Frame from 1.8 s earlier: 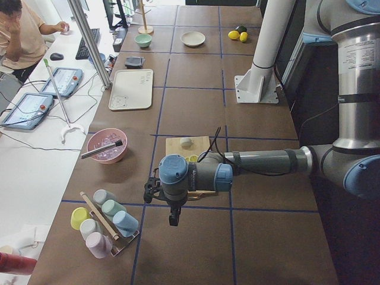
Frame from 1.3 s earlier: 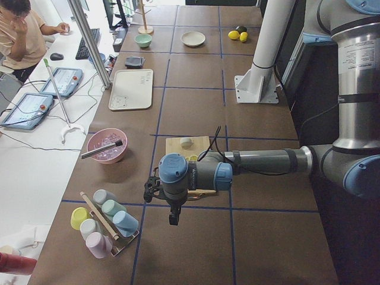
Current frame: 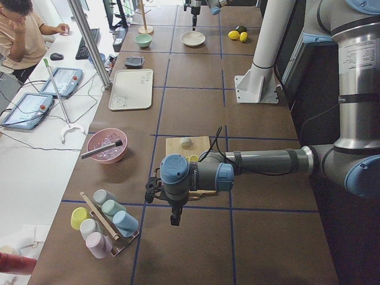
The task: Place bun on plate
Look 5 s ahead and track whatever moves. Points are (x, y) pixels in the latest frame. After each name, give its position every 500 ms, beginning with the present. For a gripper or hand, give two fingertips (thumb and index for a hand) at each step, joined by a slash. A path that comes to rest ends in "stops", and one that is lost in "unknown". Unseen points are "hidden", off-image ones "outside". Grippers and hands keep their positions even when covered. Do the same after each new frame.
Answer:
cream round plate: (193, 39) (193, 39) (194, 39) (193, 44) (186, 52) (186, 62) (188, 73) (190, 83) (191, 87) stops
hand on the left: (19, 21)/(25, 17) (20, 22)/(26, 18) (29, 27)/(34, 26) (40, 33)/(43, 35) (46, 38)/(50, 40) (47, 38)/(51, 41) (46, 38)/(51, 40) (46, 37)/(51, 39) (44, 39)/(49, 41) stops
hand on the right: (64, 31)/(69, 32) (63, 31)/(68, 32) (63, 31)/(68, 32) (59, 32)/(63, 34) (51, 33)/(54, 37) (49, 34)/(52, 38) stops
robot's left gripper: (178, 221)/(182, 199) (178, 221)/(182, 199) (178, 221)/(182, 199) (178, 221)/(182, 199) (178, 221)/(182, 199) (178, 222)/(182, 200) (178, 222)/(182, 200) (179, 223)/(183, 201) (179, 223)/(182, 201) (178, 222)/(182, 200) (168, 215)/(173, 194)
robot's right gripper: (194, 31)/(194, 28) (196, 35)/(196, 32) (196, 34)/(196, 34) (195, 34)/(194, 34) (187, 45)/(188, 44) (183, 64)/(183, 64) (190, 77)/(190, 76) (193, 79)/(193, 78) (191, 76)/(192, 73) (184, 55)/(186, 49) (188, 27)/(186, 22)

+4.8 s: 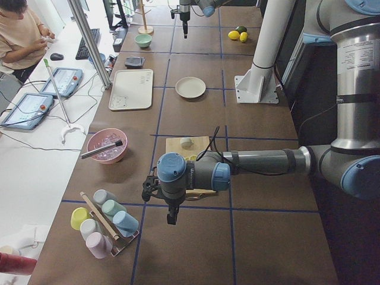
white bun: (186, 142) hidden hidden hidden hidden (186, 142) (184, 131) (181, 119) (179, 107) (181, 97) (184, 87)
robot's left gripper: (174, 219)/(178, 197) (159, 208)/(166, 187) (154, 193)/(162, 174) (166, 162)/(171, 146) (183, 149)/(184, 136) (189, 148)/(190, 135) (190, 147)/(191, 139) (189, 141)/(189, 139) (183, 114)/(183, 112) (186, 89)/(187, 88) (188, 88)/(189, 85)
robot's right gripper: (186, 38)/(186, 33) (193, 14)/(190, 9) (200, 3)/outside stops

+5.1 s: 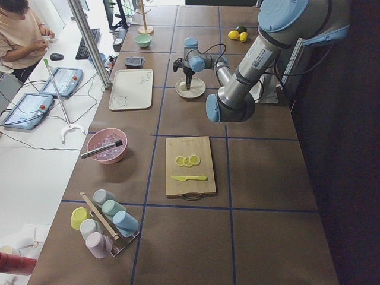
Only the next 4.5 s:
hand on the left: (45, 40)/(49, 41) (43, 40)/(47, 42) (42, 40)/(46, 42) (43, 41)/(47, 43) (44, 43)/(48, 45) (43, 37)/(47, 39) (40, 29)/(45, 31) (40, 30)/(45, 32) stops
hand on the right: (47, 34)/(50, 38) (36, 26)/(36, 25) (29, 20)/(26, 17) (32, 22)/(29, 19) (43, 29)/(45, 31) (43, 30)/(47, 31) (40, 29)/(43, 27) (42, 31)/(45, 32) (43, 33)/(46, 36) (40, 31)/(43, 29)
robot's left gripper: (189, 89)/(189, 86) (190, 90)/(191, 83) (187, 90)/(189, 80) (173, 113)/(180, 102) (159, 153)/(167, 138) (170, 198)/(176, 178) (176, 206)/(180, 185) stops

